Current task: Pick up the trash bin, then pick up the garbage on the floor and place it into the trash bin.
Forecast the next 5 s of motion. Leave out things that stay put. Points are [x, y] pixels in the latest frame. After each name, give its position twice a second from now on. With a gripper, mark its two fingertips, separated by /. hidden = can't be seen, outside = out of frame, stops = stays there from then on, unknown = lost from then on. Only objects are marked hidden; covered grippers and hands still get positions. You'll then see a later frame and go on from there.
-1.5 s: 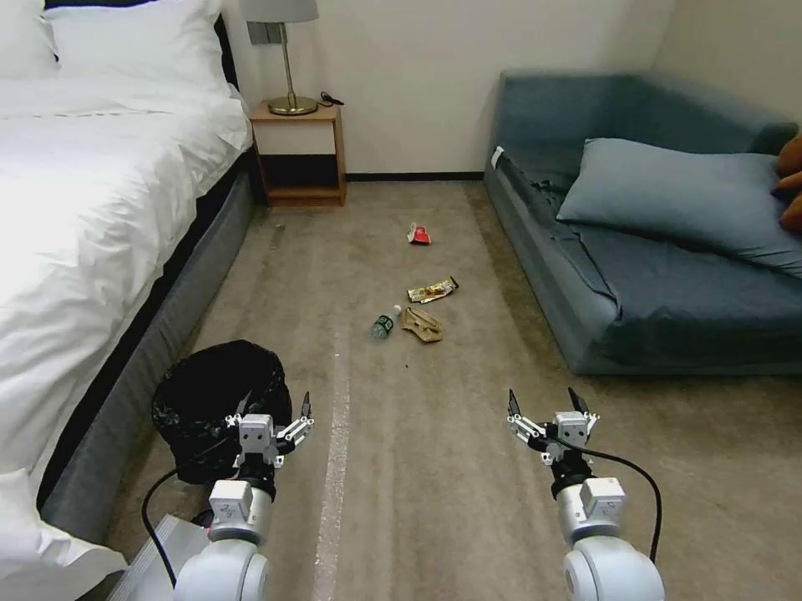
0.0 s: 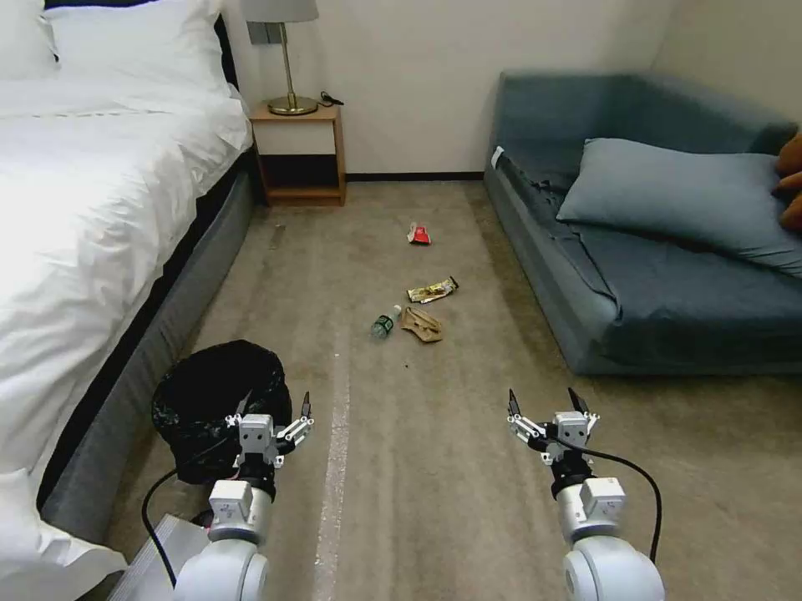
trash bin with black liner: [223, 412] [223, 412] [223, 412] [223, 412] [223, 412] [223, 412] [223, 412] [223, 412] [222, 414] [234, 421] [246, 422]
robot's left gripper: [251, 397]/[308, 399] [251, 397]/[308, 399] [252, 396]/[307, 398] [221, 328]/[274, 328] [222, 332]/[276, 330] [147, 399]/[204, 371] [162, 438]/[207, 400] [166, 451]/[206, 412] [182, 451]/[197, 435] [193, 445]/[194, 444] [180, 427]/[182, 426]
robot's right gripper: [568, 391]/[510, 393] [568, 391]/[510, 393] [568, 391]/[510, 393] [613, 345]/[551, 340] [595, 348]/[533, 345] [575, 358]/[516, 357] [579, 362]/[517, 362] [574, 365]/[513, 366] [572, 366]/[511, 367] [580, 366]/[517, 367] [587, 366]/[525, 362]

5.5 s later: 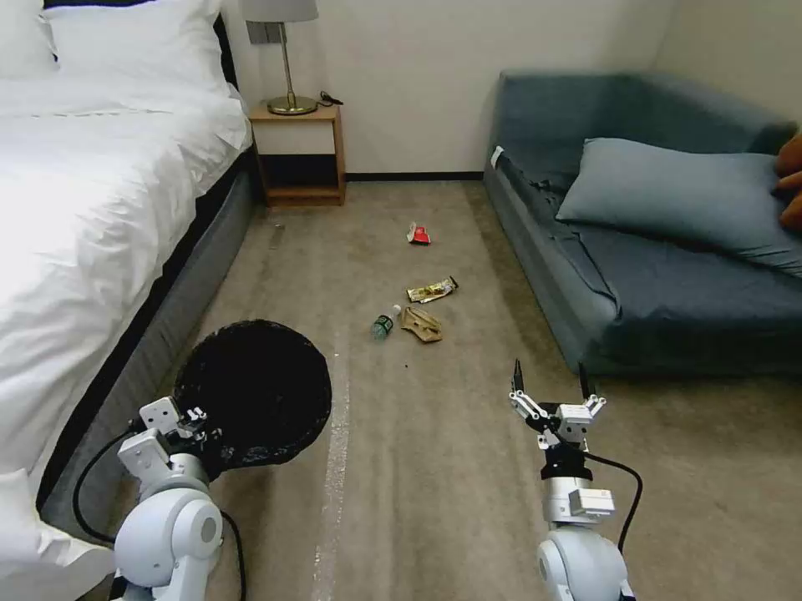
trash bin with black liner: [252, 396] [252, 393] [252, 389] [251, 383] [251, 379] [249, 378] [247, 378] [247, 379] [243, 384] [241, 389] [250, 395]
crumpled brown paper bag: [421, 326] [422, 326] [422, 331] [422, 342] [425, 355] [426, 374] [426, 393] [427, 418] [430, 449] [431, 471] [431, 477]
plastic bottle with green label: [385, 324] [385, 325] [384, 330] [384, 341] [385, 354] [383, 373] [382, 392] [381, 417] [381, 448] [379, 473] [379, 481]
yellow snack wrapper: [432, 290] [432, 291] [433, 295] [435, 305] [438, 316] [439, 331] [439, 346] [441, 364] [445, 389] [446, 407] [447, 412]
robot's right gripper: [579, 367]/[517, 364] [568, 370]/[509, 369] [566, 372]/[507, 372] [566, 374]/[506, 374] [567, 374]/[507, 374] [558, 376]/[498, 378] [547, 380]/[489, 383] [540, 383]/[483, 388] [527, 387]/[472, 394] [510, 391]/[456, 399] [454, 429]/[409, 447]

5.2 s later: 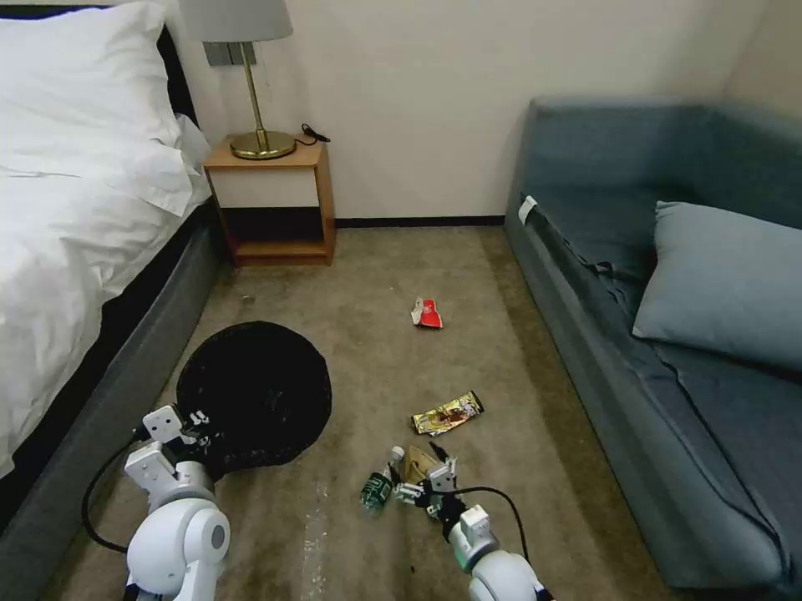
trash bin with black liner: [253, 397] [276, 398] [286, 395] [289, 395] [289, 393] [294, 387] [302, 381] [310, 383] [310, 383] [308, 382] [301, 379]
crumpled brown paper bag: [431, 480] [431, 480] [429, 480] [425, 484] [424, 476] [411, 394] [378, 319] [304, 340] [307, 366] [305, 381] [309, 399]
robot's left gripper: [190, 406]/[192, 405] [215, 407]/[216, 406] [230, 401]/[231, 401] [230, 400]/[231, 399] [231, 399]/[232, 399] [233, 397]/[234, 396] [247, 387]/[248, 386] [252, 389]/[253, 388] [255, 388]/[256, 388] [254, 388]/[255, 387] [247, 386]/[248, 385]
robot's right gripper: [432, 445]/[390, 466] [459, 471]/[423, 493] [452, 476]/[417, 499] [437, 482]/[417, 495] [432, 482]/[431, 483] [446, 426]/[445, 426] [381, 312]/[381, 313] [313, 359]/[313, 359] [326, 368]/[313, 377] [338, 359]/[299, 383] [414, 339]/[369, 354]

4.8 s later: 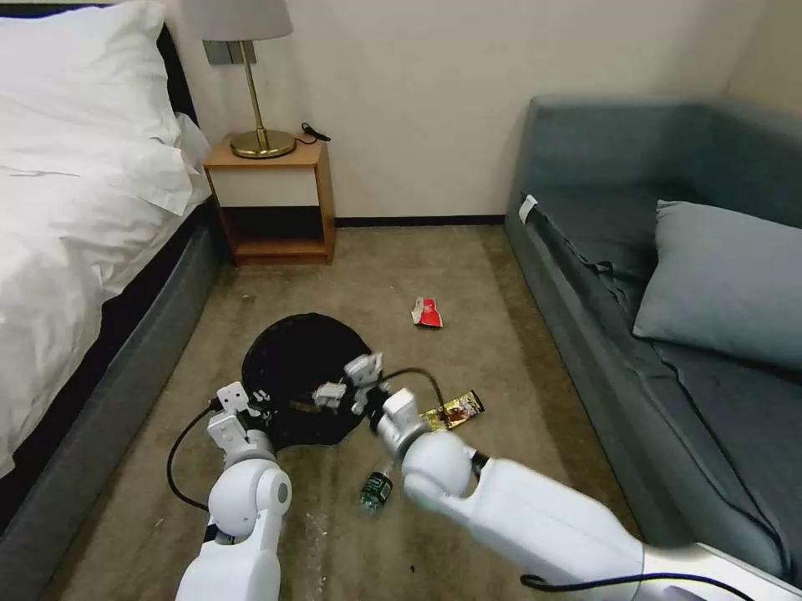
trash bin with black liner: [307, 381] [292, 377] [296, 383] [297, 384] [297, 389] [297, 391] [298, 390] [312, 394] [315, 394] stops
crumpled brown paper bag: [313, 399] [303, 398] [307, 404] [308, 406] [308, 411] [308, 412] [309, 412] [320, 416] [323, 416] stops
plastic bottle with green label: [378, 485] [378, 485] [378, 485] [376, 483] [378, 484] [385, 485] [404, 453] [425, 328] [338, 342] [331, 379] [323, 389]
robot's left gripper: [251, 387]/[252, 386] [235, 384]/[235, 384] [238, 391]/[239, 390] [240, 393]/[241, 392] [237, 400]/[238, 399] [239, 400]/[240, 399] [239, 399]/[240, 399] [256, 400]/[257, 399] stops
robot's right gripper: [359, 342]/[314, 367] [450, 405]/[404, 412] [411, 470]/[366, 477] [401, 463]/[357, 467] [398, 471]/[356, 474] [395, 478]/[374, 479] [411, 459]/[403, 458] [430, 325]/[421, 324] [342, 339]/[332, 340] [345, 379]/[316, 385] [376, 333]/[325, 338]

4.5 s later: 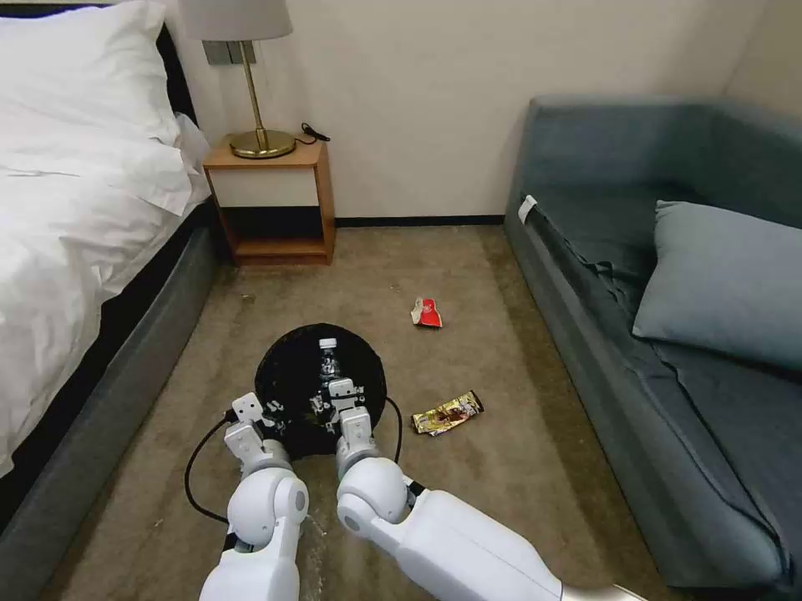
trash bin with black liner: [320, 391] [316, 389] [312, 387] [310, 388] [309, 392] [309, 393] [309, 392] [308, 395] [305, 399] stops
crumpled brown paper bag: [327, 412] [323, 410] [319, 409] [316, 410] [314, 415] [314, 415] [315, 413] [313, 417] [309, 421] stops
plastic bottle with green label: [331, 379] [323, 389] [316, 399] [315, 402] [311, 406] [309, 407] [309, 406] [308, 407] [304, 410] stops
yellow snack wrapper: [447, 414] [447, 414] [447, 414] [447, 414] [447, 414] [447, 417] [448, 426] [448, 438] [450, 452] [453, 466] [454, 479]
robot's left gripper: [264, 398]/[265, 397] [259, 398]/[260, 397] [254, 392]/[255, 391] [253, 392]/[254, 392] [254, 396]/[255, 396] [254, 395]/[255, 395] [253, 395]/[254, 395] [252, 399]/[253, 399] [248, 402]/[249, 401] stops
robot's right gripper: [345, 379]/[316, 385] [376, 333]/[325, 338] [488, 305]/[437, 305] [506, 343]/[455, 344] [505, 352]/[455, 353] [505, 358]/[455, 358] [504, 359]/[454, 360] [491, 362]/[442, 364] [487, 372]/[439, 374] [492, 376]/[445, 378] [491, 385]/[445, 386]

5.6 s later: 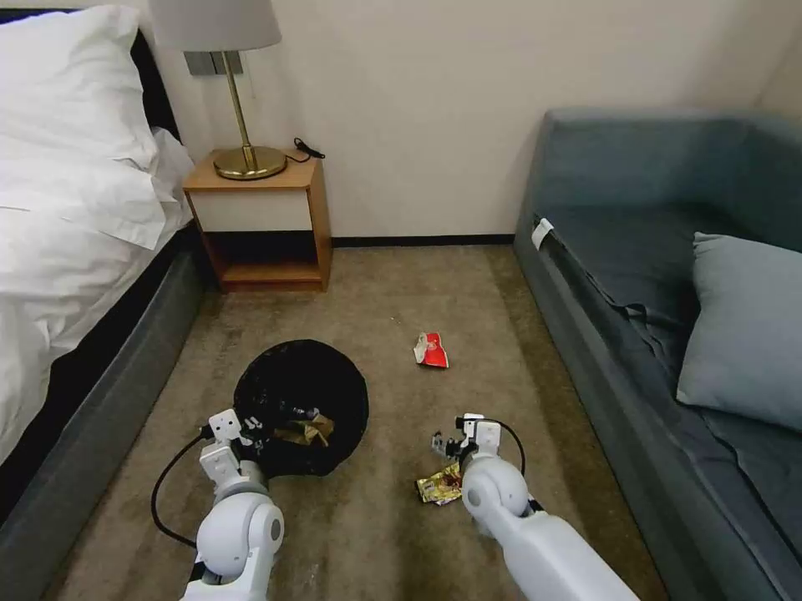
yellow snack wrapper: [455, 481] [459, 478] [463, 475] [469, 472] [477, 471] [477, 468] [477, 468] [477, 468] [477, 468] [480, 466] [485, 461]
robot's right gripper: [481, 442]/[437, 436] [488, 475]/[446, 474] [491, 479]/[453, 476] [487, 477]/[456, 475] [481, 467]/[470, 466] [476, 456]/[476, 456] [496, 464]/[476, 463] [509, 470]/[470, 460] [512, 483]/[472, 464] [514, 479]/[476, 458] [512, 478]/[482, 463]

